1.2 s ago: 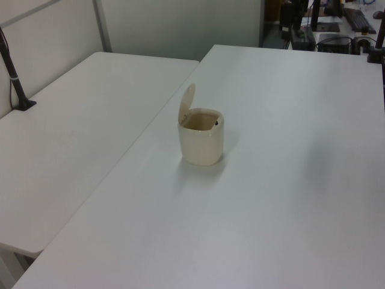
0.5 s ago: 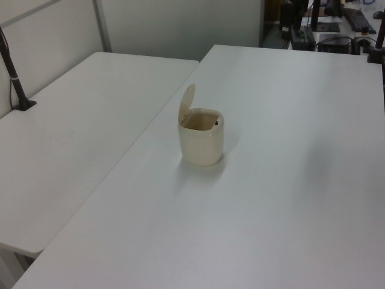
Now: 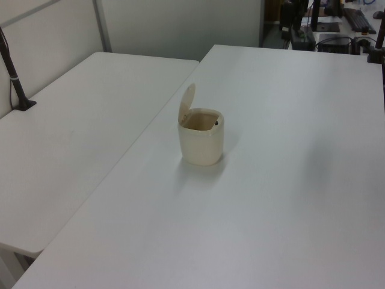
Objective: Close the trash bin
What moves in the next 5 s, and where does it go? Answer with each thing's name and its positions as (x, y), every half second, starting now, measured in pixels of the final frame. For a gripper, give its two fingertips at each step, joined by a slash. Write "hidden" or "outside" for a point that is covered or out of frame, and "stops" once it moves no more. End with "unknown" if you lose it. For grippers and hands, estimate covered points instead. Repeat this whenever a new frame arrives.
small cream trash bin with hinged lid: (201, 134) (201, 134) (201, 134) (201, 134) (201, 134) (199, 133) (193, 131) (191, 130) (192, 133) (194, 141) (194, 143)
gripper: (296, 30)/(285, 39) (289, 32)/(280, 41) (249, 29)/(234, 34) (216, 49)/(212, 50) (187, 72)/(187, 72) (185, 82)/(185, 82) (186, 89)/(186, 89) (187, 88)/(186, 88) (187, 94)/(187, 94) (190, 110)/(190, 110) (192, 123)/(192, 123)

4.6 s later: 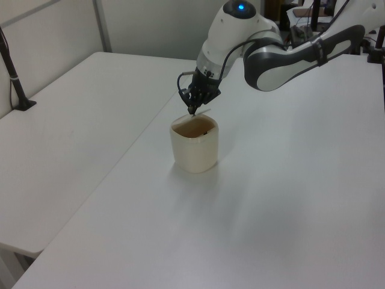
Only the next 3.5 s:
gripper: (191, 112)/(191, 112) (193, 127)/(193, 127) (196, 130)/(196, 130) (199, 113)/(199, 113) (229, 69)/(229, 69) (279, 55)/(274, 57) (299, 35)/(283, 42) (300, 26)/(287, 33)

